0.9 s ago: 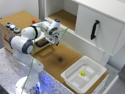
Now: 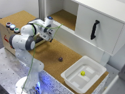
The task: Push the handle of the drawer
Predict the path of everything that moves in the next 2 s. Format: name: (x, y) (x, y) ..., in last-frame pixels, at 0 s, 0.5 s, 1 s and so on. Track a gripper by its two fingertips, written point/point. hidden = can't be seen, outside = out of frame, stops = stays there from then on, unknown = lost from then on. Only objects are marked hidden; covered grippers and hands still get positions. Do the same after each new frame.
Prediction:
wooden drawer with black handle: (34, 39) (30, 35) stops
gripper: (46, 38)/(46, 38) (41, 34)/(41, 34) (41, 32)/(41, 32) (42, 31)/(39, 30) (43, 31)/(38, 29)

